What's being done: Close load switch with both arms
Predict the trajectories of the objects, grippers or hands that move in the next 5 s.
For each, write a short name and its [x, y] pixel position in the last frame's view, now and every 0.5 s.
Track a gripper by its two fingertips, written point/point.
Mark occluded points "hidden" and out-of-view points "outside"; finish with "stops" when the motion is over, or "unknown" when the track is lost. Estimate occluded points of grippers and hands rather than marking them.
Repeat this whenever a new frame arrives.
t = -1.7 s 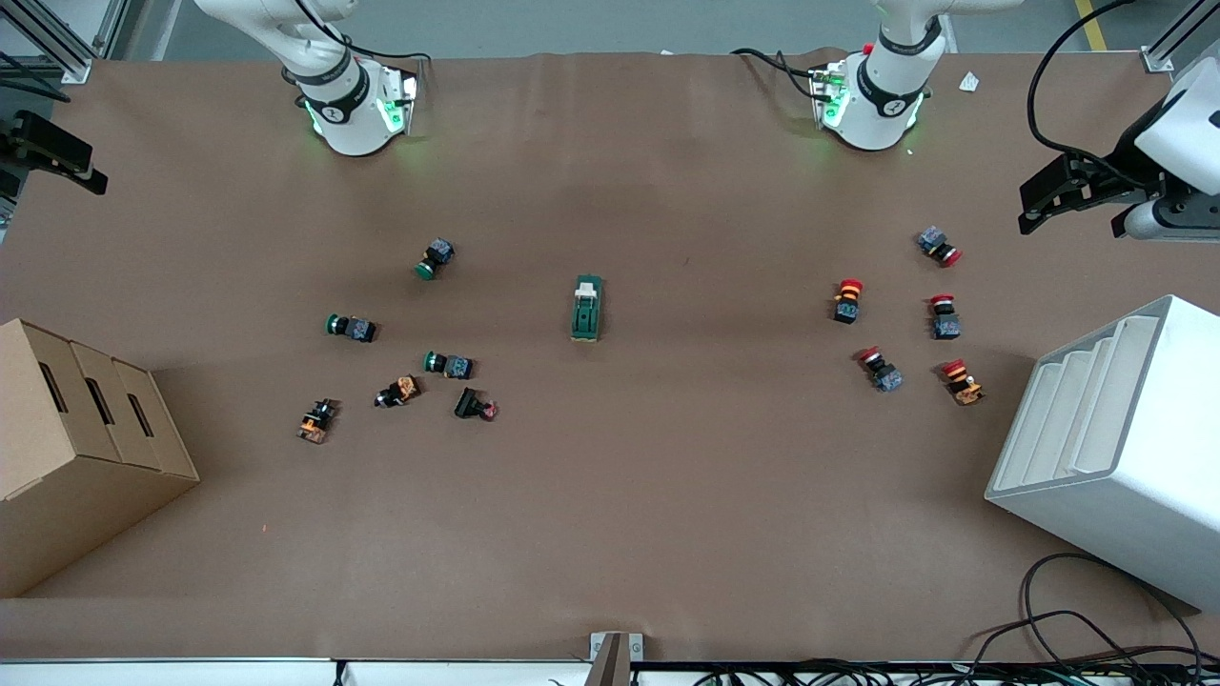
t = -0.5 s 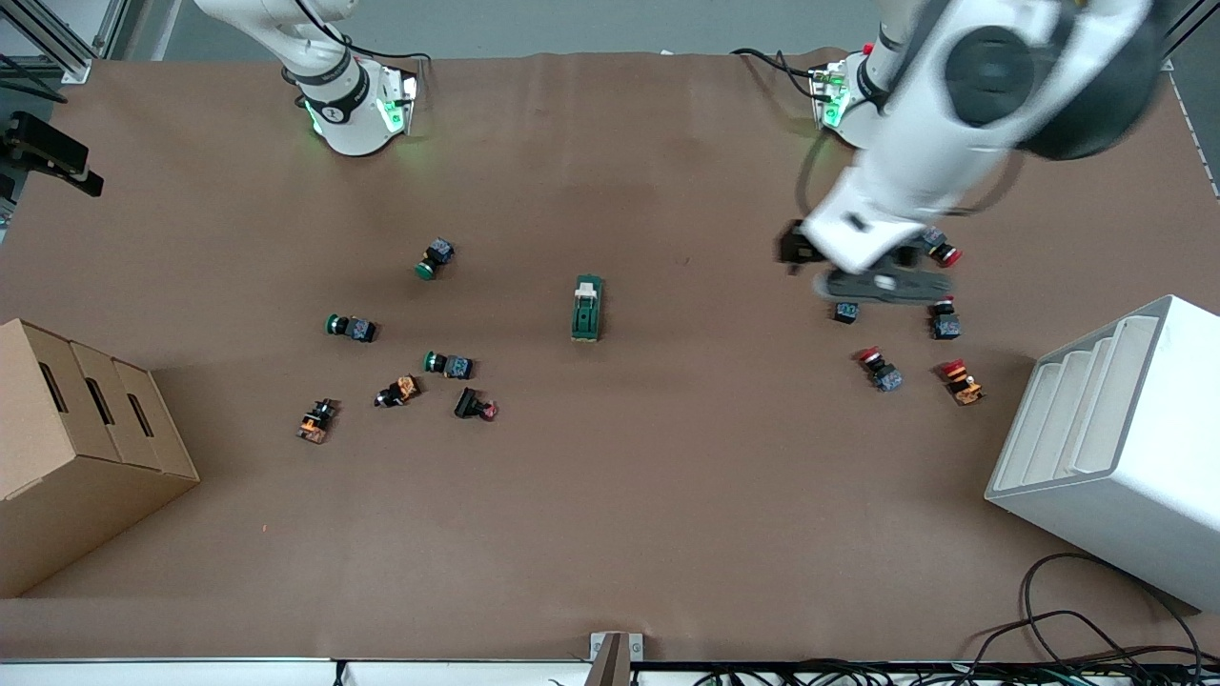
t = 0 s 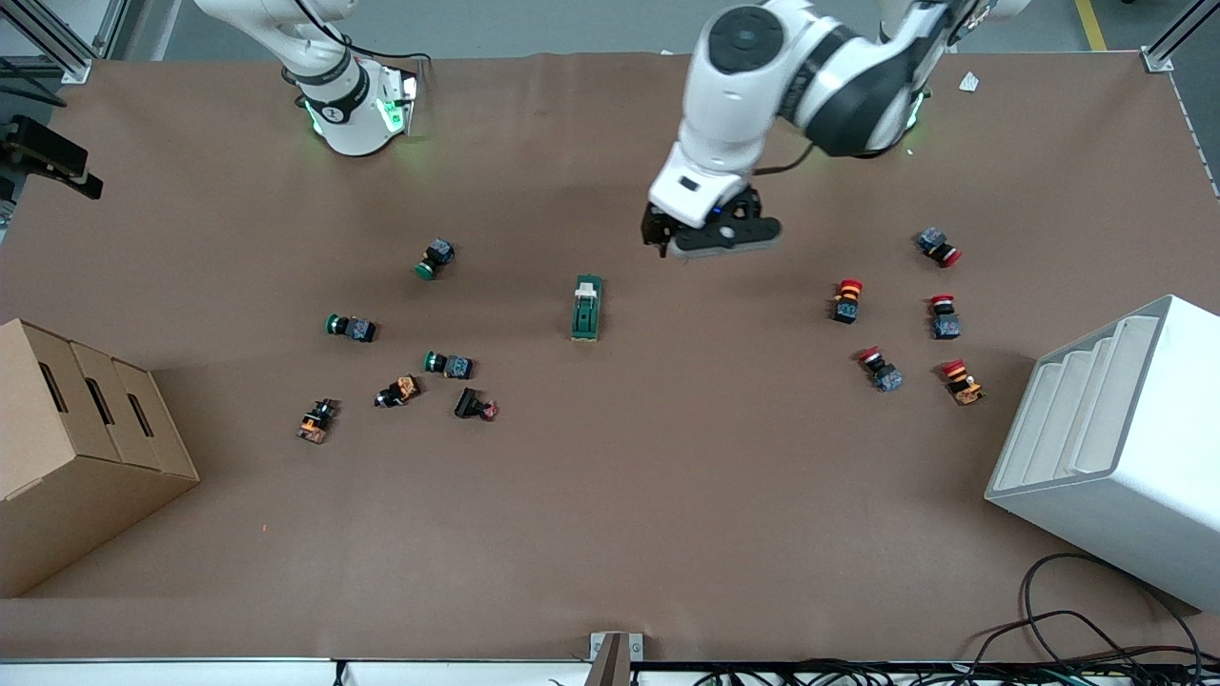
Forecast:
robot's left gripper: [663, 254]/[723, 246] [607, 242]/[661, 232] [577, 243]/[625, 235] [574, 255]/[619, 253] [570, 268]/[615, 269] stops
robot's right gripper: [14, 193]/[98, 192] [53, 244]/[128, 244] [128, 252]/[193, 270] [271, 260]/[325, 289] [396, 277]/[441, 311] [488, 286]/[523, 322] [546, 281]/[575, 317] [568, 282]/[597, 314] [574, 276]/[607, 304] [580, 284]/[612, 310] [582, 288]/[614, 315]

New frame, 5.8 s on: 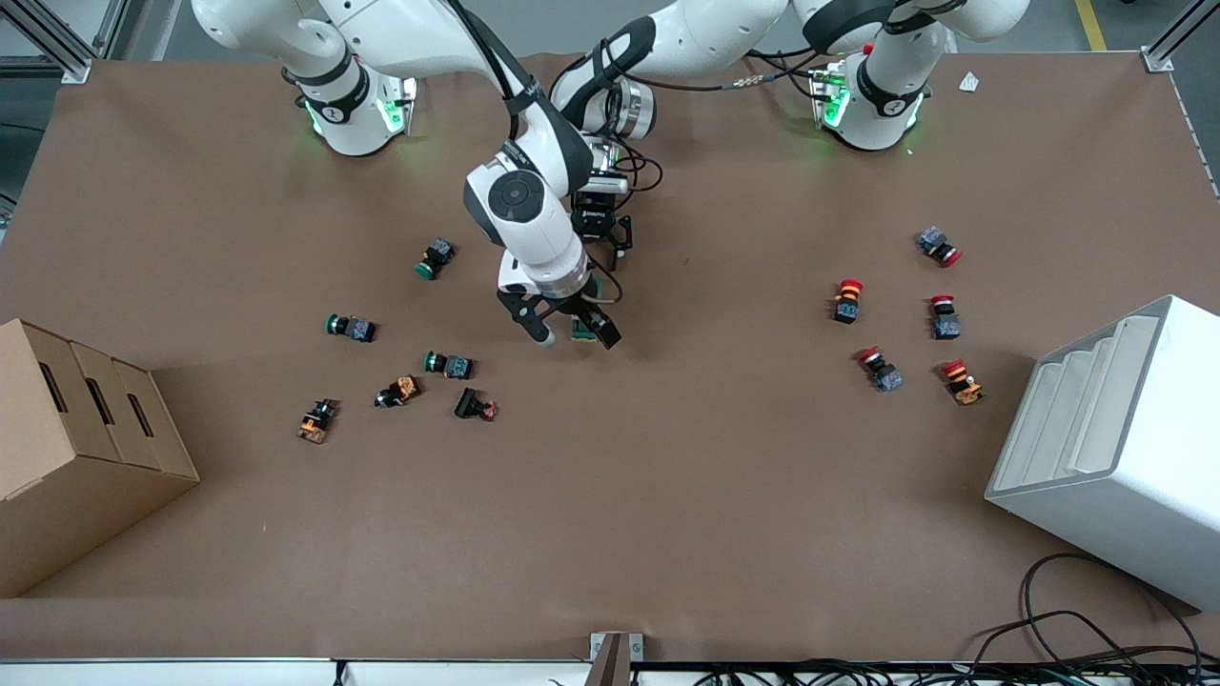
robot's left gripper: [567, 268]/[612, 272] [567, 269]/[612, 272] [567, 269]/[612, 272] [568, 270]/[613, 273] [565, 273]/[612, 269] [562, 275]/[614, 261] [638, 324]/[698, 298] [781, 343]/[850, 322] [948, 277]/[1025, 265] [1032, 219]/[1116, 218] [1027, 201]/[1111, 203]
robot's right gripper: [579, 313]/[611, 344] [583, 322]/[614, 353] [583, 337]/[614, 369] [529, 355]/[567, 386] [369, 361]/[423, 378] [207, 328]/[270, 333] [131, 313]/[199, 312] [65, 297]/[138, 297] [77, 302]/[150, 301] [93, 287]/[165, 284] [73, 275]/[144, 273]

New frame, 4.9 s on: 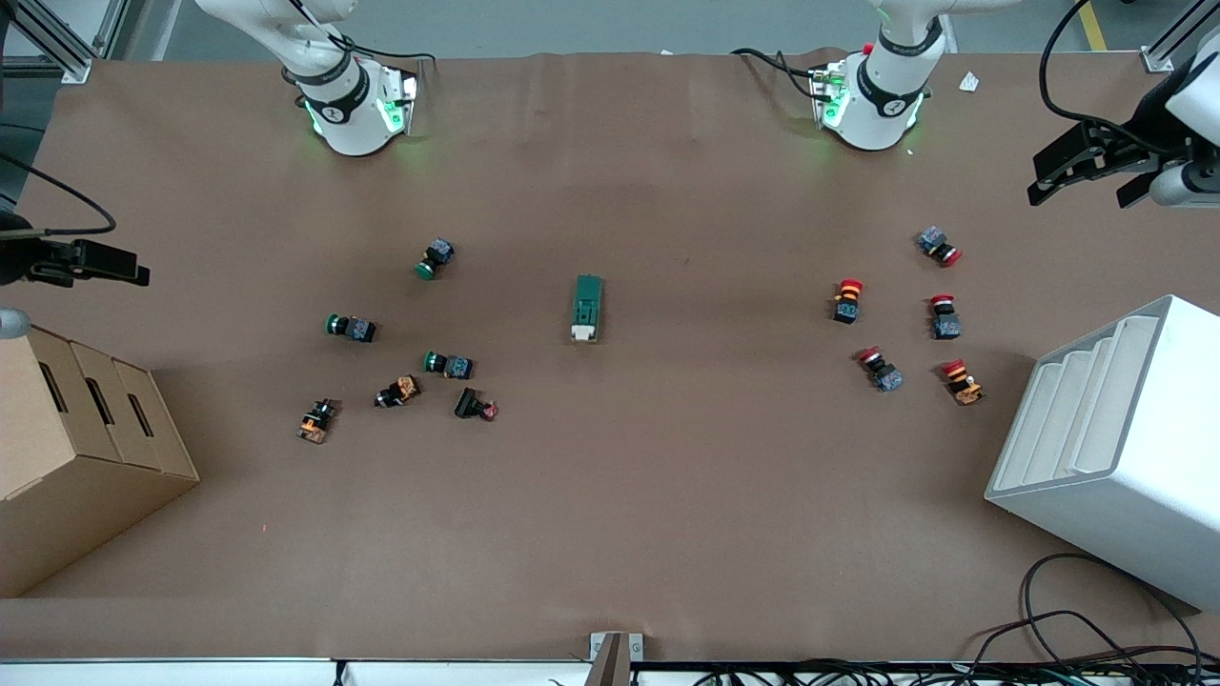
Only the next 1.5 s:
robot's left gripper: [1033, 200]/[1117, 201] [1027, 211]/[1110, 214] [1031, 229]/[1115, 229] unknown
robot's right gripper: [75, 279]/[145, 278] [71, 252]/[145, 249] [74, 221]/[148, 222] unknown

